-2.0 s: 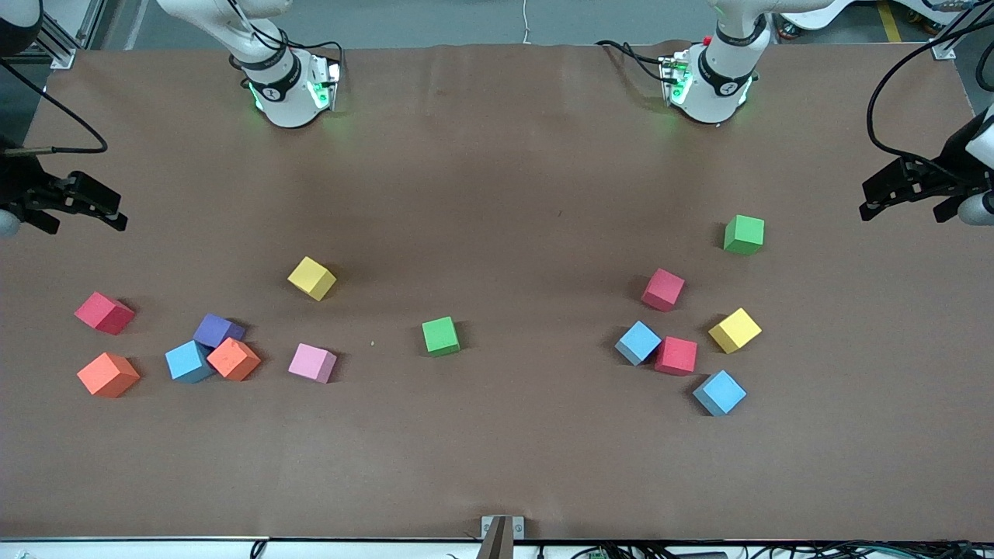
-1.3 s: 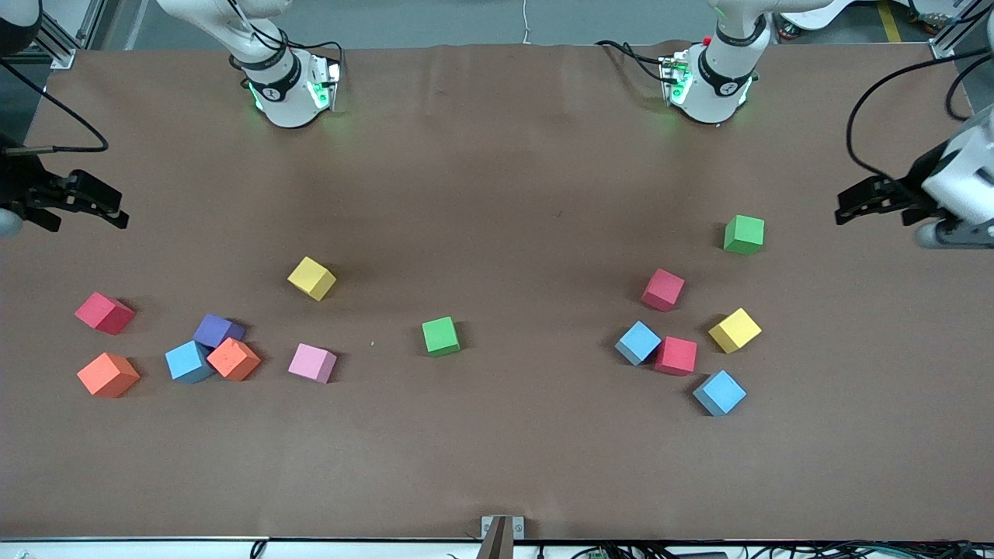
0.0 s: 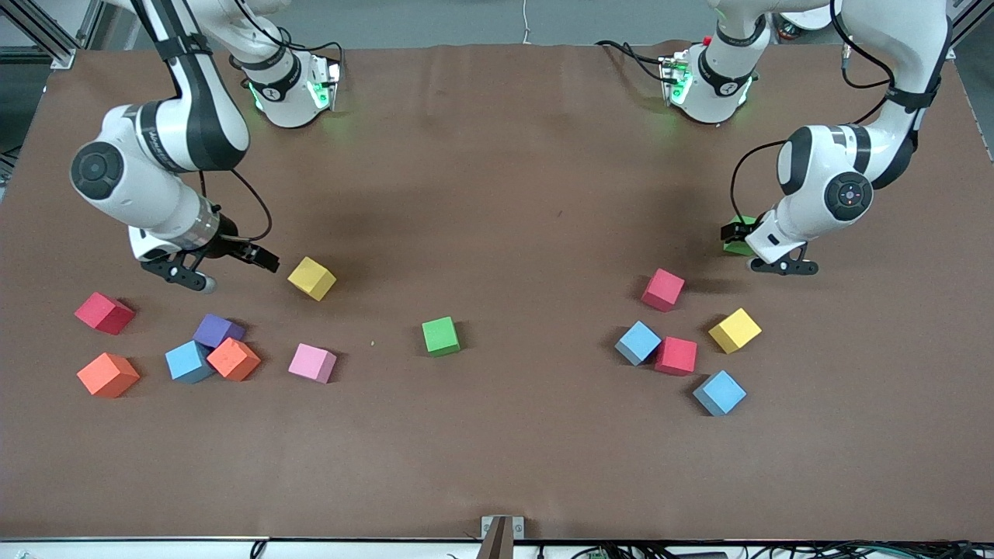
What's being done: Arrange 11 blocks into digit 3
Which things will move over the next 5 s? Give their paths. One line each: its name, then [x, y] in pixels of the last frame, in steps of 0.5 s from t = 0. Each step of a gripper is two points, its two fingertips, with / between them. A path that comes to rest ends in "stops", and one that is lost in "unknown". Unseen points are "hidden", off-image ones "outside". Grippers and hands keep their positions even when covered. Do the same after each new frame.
green block: [744, 234] [742, 238] [739, 242] [631, 247] [572, 230] [526, 208] [499, 194] stops
yellow block: [311, 278] [312, 278] [314, 278] [312, 279] [312, 280] [311, 281] [310, 282] [308, 283] [316, 279] [365, 253] [414, 227]
robot's left gripper: [730, 240]/[770, 242] [734, 235]/[771, 238] [729, 239]/[755, 243] [622, 249]/[649, 248] [508, 210]/[533, 208] [488, 192]/[511, 192] [488, 195]/[511, 194] [478, 202]/[517, 198] [565, 284]/[603, 265] [648, 310]/[675, 279] [665, 310]/[684, 276]
robot's right gripper: [237, 253]/[275, 267] [283, 268]/[315, 286] [287, 271]/[318, 290] [295, 267]/[325, 286] [309, 264]/[338, 283] [306, 265]/[335, 285] [300, 267]/[330, 285] [300, 272]/[324, 286] [297, 279]/[315, 290] [356, 252]/[370, 269] [415, 218]/[420, 239]

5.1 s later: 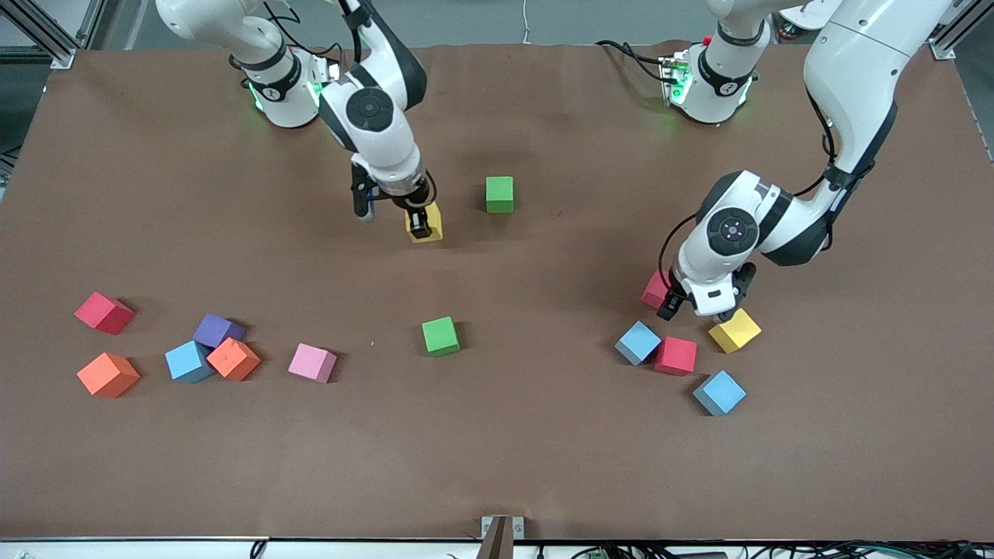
yellow block: [424, 222] [447, 216] [455, 210] [464, 200] [468, 195] stops
red block: [663, 289] [665, 289] [669, 315] [655, 304] [617, 264] [608, 230] [603, 212] [579, 204] [550, 199] [532, 196] [530, 196]
robot's left gripper: [665, 310]/[683, 276] [668, 308]/[679, 281] [680, 333]/[686, 310] [668, 318]/[671, 294] [625, 278]/[626, 254] [622, 236]/[622, 212] [621, 227]/[621, 204] [582, 216]/[581, 195] [551, 210]/[549, 190] [542, 205]/[541, 187] [540, 204]/[539, 186]
robot's right gripper: [422, 213]/[425, 234] [448, 205]/[448, 226] [456, 199]/[456, 220] [466, 190]/[467, 211] [470, 184]/[471, 204] [471, 185]/[472, 205] [472, 185]/[473, 205] [473, 169]/[477, 203] [469, 175]/[471, 210] [456, 162]/[456, 200] [381, 203]/[397, 242]

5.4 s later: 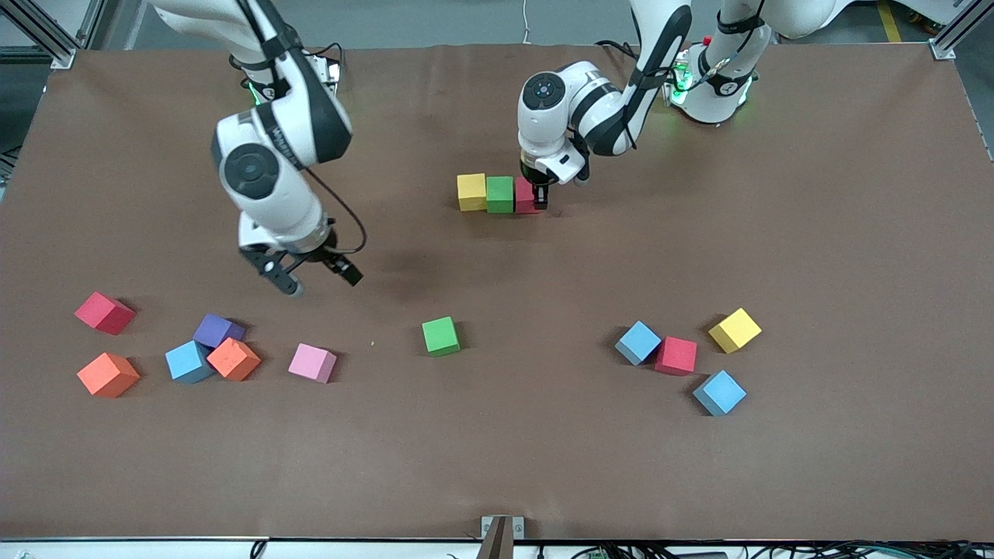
pink block: [312, 363] [312, 363] [312, 363] [312, 363] [311, 362] [321, 353] [371, 313] [439, 257] [466, 230] stops
robot's left gripper: [539, 206]/[538, 187] [538, 207]/[537, 189] [538, 207]/[537, 189] [537, 207]/[536, 188] [533, 211]/[532, 179] [547, 208]/[548, 173] [615, 288]/[619, 248] [621, 344]/[637, 307] [632, 353]/[655, 319] [638, 359]/[662, 326] [636, 366]/[659, 334]
robot's right gripper: [318, 253]/[350, 280] [260, 310]/[301, 323] [280, 348]/[321, 358] [282, 356]/[324, 361] [286, 358]/[324, 363] [298, 360]/[322, 363] [347, 314]/[372, 314] [435, 253]/[459, 253] [460, 221]/[483, 220] stops

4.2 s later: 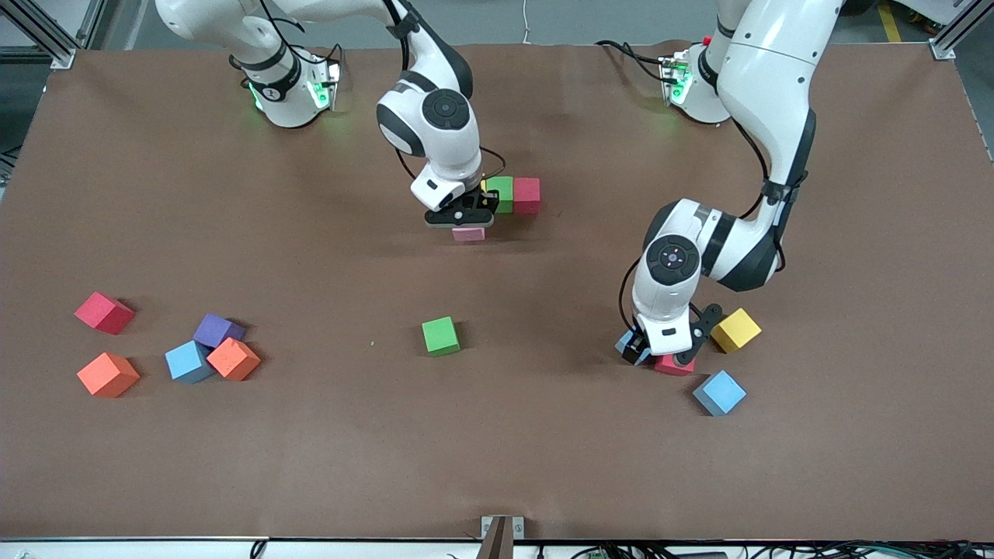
blue block: [637, 343] [637, 343] [637, 343] [637, 343] [634, 345] [631, 347] [627, 348] [616, 344] [596, 331] [584, 322] [578, 318]
robot's left gripper: [636, 355]/[658, 321] [640, 362]/[664, 330] [633, 365]/[657, 334] [632, 364]/[655, 335] [630, 358]/[645, 340] [627, 359]/[641, 341] [627, 363]/[639, 343] [621, 361]/[629, 338] [602, 345]/[607, 321] [580, 334]/[584, 309] [577, 331]/[581, 306]
robot's right gripper: [457, 221]/[480, 221] [459, 223]/[482, 223] [460, 222]/[482, 222] [460, 223]/[482, 222] [460, 224]/[482, 224] [458, 224]/[484, 223] [452, 222]/[490, 222] [447, 236]/[488, 237] [413, 280]/[457, 281] [407, 323]/[451, 323] [403, 336]/[446, 334]

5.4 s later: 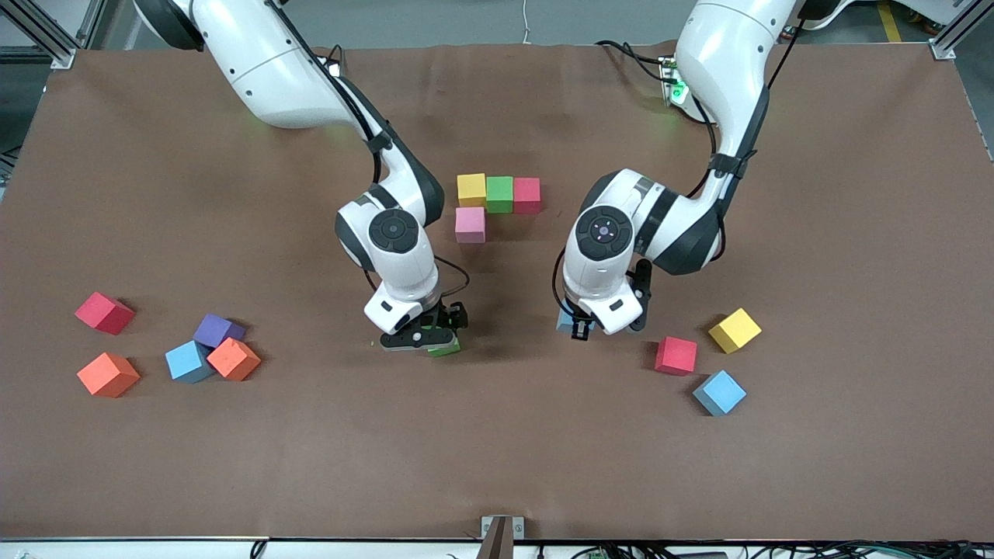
blue block: [573, 315] [573, 315] [573, 315] [573, 315] [573, 315] [573, 315] [573, 315] [573, 315] [559, 302] [547, 282] [536, 271]
green block: [441, 335] [442, 337] [442, 338] [447, 325] [457, 288] [463, 267] [468, 258] stops
robot's left gripper: [579, 330]/[582, 306] [579, 330]/[583, 306] [579, 330]/[582, 305] [579, 330]/[582, 305] [579, 330]/[582, 305] [579, 330]/[582, 305] [579, 330]/[582, 305] [578, 330]/[582, 305] [567, 319]/[568, 295] [552, 292]/[552, 269] [542, 282]/[541, 259]
robot's right gripper: [410, 338]/[453, 334] [416, 336]/[457, 332] [426, 338]/[454, 336] [434, 330]/[458, 329] [440, 281]/[465, 282] [449, 265]/[473, 266] [456, 255]/[479, 256] [458, 253]/[481, 254] [457, 252]/[481, 254] [449, 249]/[487, 251] [439, 251]/[479, 256]

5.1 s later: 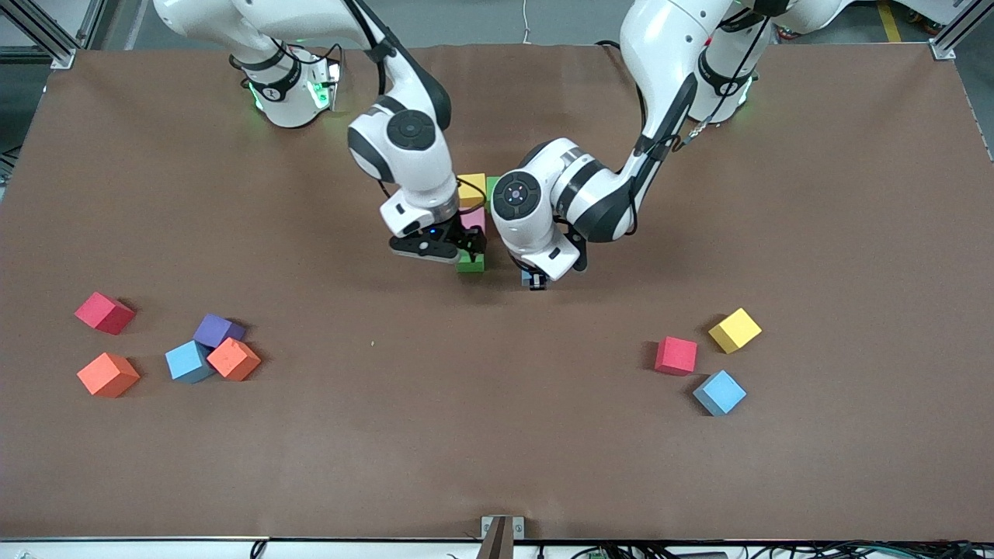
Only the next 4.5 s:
blue block: [534, 269] [522, 259] [510, 257] [503, 255] stops
robot's left gripper: [541, 280]/[540, 258] [528, 269]/[527, 247] [513, 266]/[511, 245] [507, 267]/[506, 247] [503, 265]/[501, 244] [503, 265]/[502, 245] [500, 269]/[500, 234] [506, 264]/[505, 227] [585, 312]/[585, 269] [672, 355]/[677, 311]
robot's right gripper: [430, 253]/[471, 259] [333, 290]/[376, 298] [241, 321]/[285, 325] [221, 357]/[266, 341] [203, 380]/[242, 350] [211, 376]/[246, 345] [214, 372]/[248, 341] [211, 376]/[245, 345] [212, 379]/[246, 349] [216, 374]/[242, 353]

